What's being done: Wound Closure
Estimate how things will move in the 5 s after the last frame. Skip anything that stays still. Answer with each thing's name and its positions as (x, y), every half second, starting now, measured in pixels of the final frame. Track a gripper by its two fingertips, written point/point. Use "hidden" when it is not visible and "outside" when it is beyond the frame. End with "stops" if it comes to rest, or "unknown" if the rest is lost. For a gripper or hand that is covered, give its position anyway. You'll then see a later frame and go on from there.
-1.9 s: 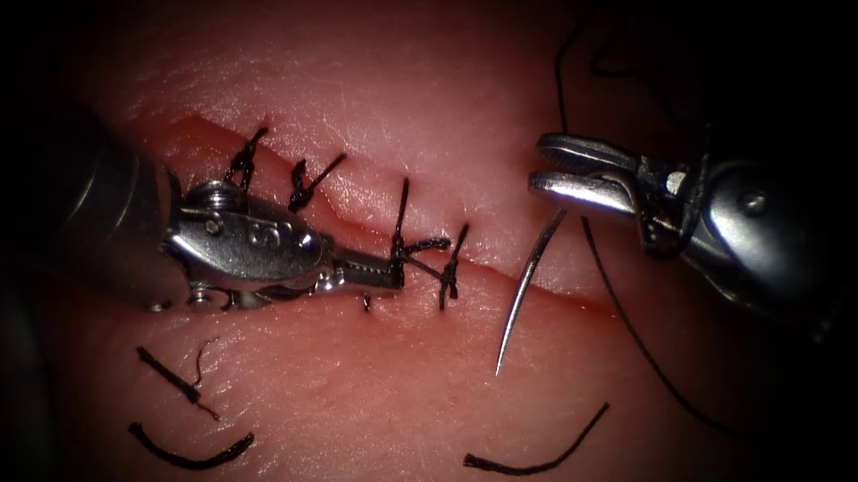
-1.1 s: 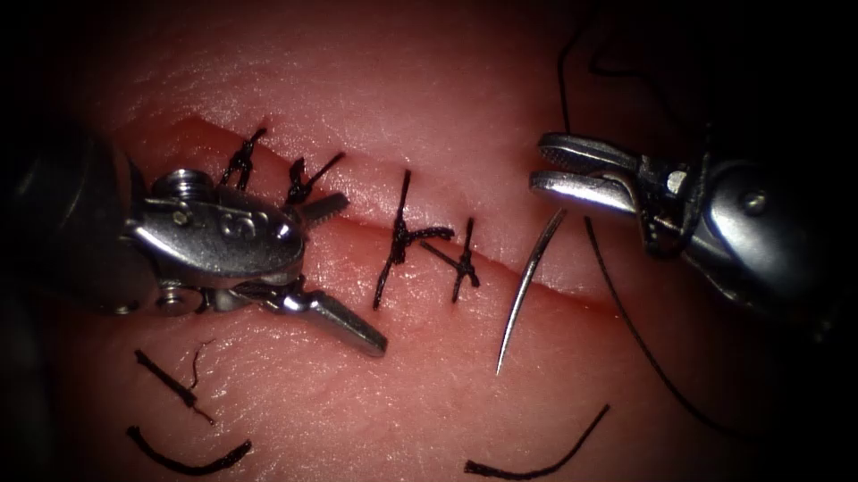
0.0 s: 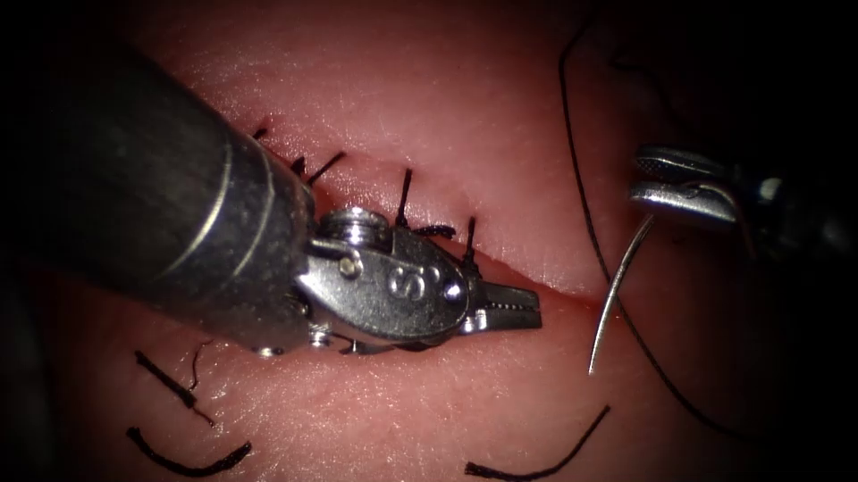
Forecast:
curved metal suture needle: (643, 238) (646, 244) (646, 254) (598, 235) (581, 211) (580, 203) (563, 231) (547, 260) (531, 289) (516, 319) (523, 309)
long black suture thread: (627, 208) (627, 208) (627, 208) (621, 204) (612, 204) (605, 204) (596, 208) (586, 215) (576, 223) (566, 230) (570, 228)
left gripper: (539, 299)/(540, 320) (536, 323)/(536, 341) (517, 352)/(516, 368) (506, 356)/(505, 372) (503, 361)/(502, 378) (498, 366)/(497, 382) (496, 368)/(495, 384) (494, 366)/(493, 382) (491, 364)/(490, 380) (488, 361)/(488, 378) (493, 356)/(493, 372)
right gripper: (631, 193)/(634, 158) (633, 198)/(637, 163) (630, 210)/(634, 175) (572, 201)/(579, 164) (550, 174)/(558, 138) (546, 155)/(557, 121) (528, 180)/(540, 150) (511, 212)/(525, 184) (495, 246)/(511, 219) (479, 280)/(497, 254) (485, 274)/(503, 248)

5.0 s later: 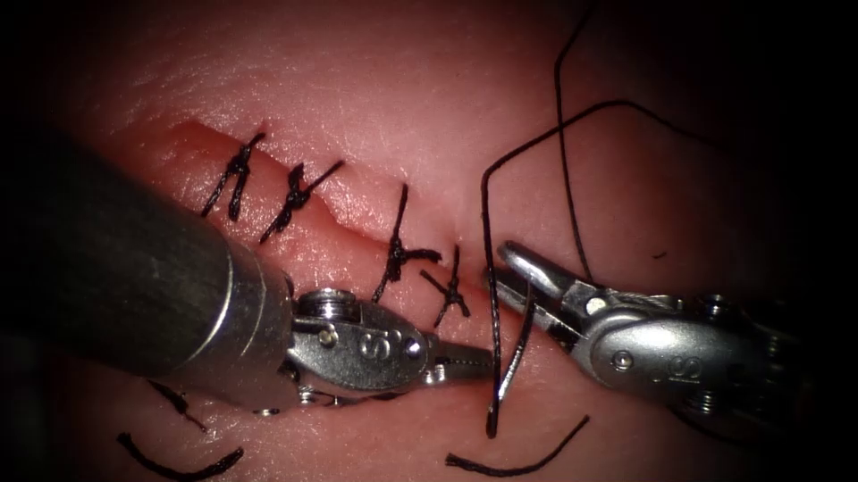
curved metal suture needle: (523, 309) (570, 278) (576, 264) (559, 236) (545, 236) (528, 274) (523, 289) (527, 280) (530, 274) (537, 263) (535, 267)
long black suture thread: (570, 228) (595, 210) (605, 205) (608, 166) (602, 146) (585, 141) (579, 138) (582, 135) (585, 134) (580, 131) (574, 131)
left gripper: (493, 356)/(493, 372) (499, 331)/(499, 347) (499, 343)/(499, 359) (497, 345)/(497, 362) (494, 349)/(494, 367) (490, 353)/(490, 372) stops
right gripper: (485, 274)/(503, 248) (530, 216)/(547, 185) (535, 206)/(550, 173) (532, 160)/(543, 133) (520, 153)/(528, 130) (496, 201)/(502, 181) (490, 225)/(500, 192) (501, 221)/(515, 163) (512, 202)/(528, 130) (525, 175)/(535, 132) (524, 174)/(531, 152)

